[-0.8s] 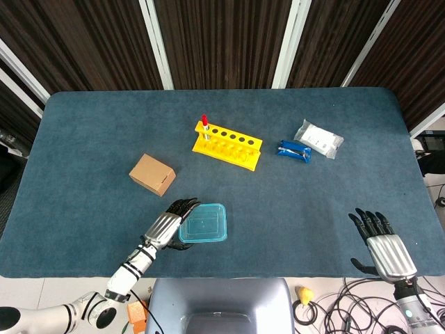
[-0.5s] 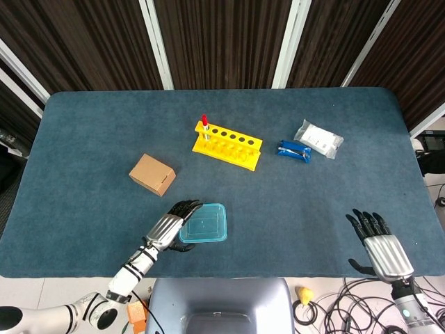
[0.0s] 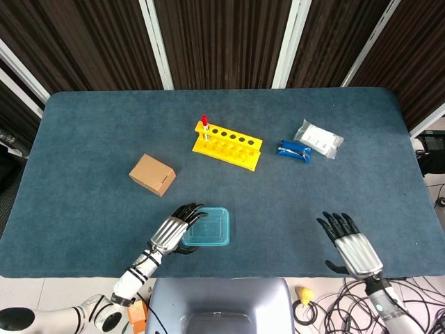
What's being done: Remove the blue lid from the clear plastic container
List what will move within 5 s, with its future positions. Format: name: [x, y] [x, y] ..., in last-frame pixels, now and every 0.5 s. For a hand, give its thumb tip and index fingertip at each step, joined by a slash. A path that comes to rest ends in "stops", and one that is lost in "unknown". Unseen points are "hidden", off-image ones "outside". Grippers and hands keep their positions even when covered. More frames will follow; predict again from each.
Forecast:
right robot hand: [325, 262]/[317, 219] [266, 254]/[255, 210] [230, 249]/[219, 206] [221, 248]/[209, 207] [220, 247]/[209, 205] [222, 246]/[210, 203] [222, 243]/[211, 200] [217, 241]/[204, 200] [213, 239]/[198, 200] [211, 238]/[196, 203] [209, 239]/[193, 208]

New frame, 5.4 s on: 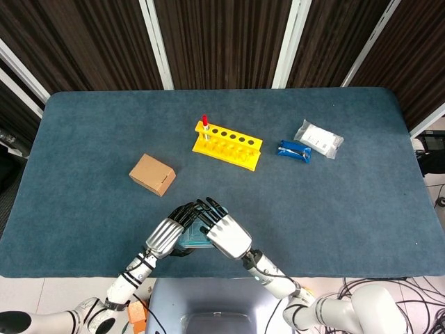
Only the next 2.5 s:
blue plastic lid: [203, 225] [204, 222] [229, 209] [268, 206] [271, 213] [270, 214]
left robot hand: [194, 249]/[200, 212] [184, 244]/[197, 202] [163, 223]/[170, 189] [147, 221]/[152, 187] [141, 225]/[148, 191] [109, 249]/[116, 212]
right robot hand: [210, 239]/[194, 207] [218, 237]/[201, 205] [244, 228]/[227, 193] [276, 222]/[263, 187] [285, 240]/[265, 204] [340, 256]/[333, 212]

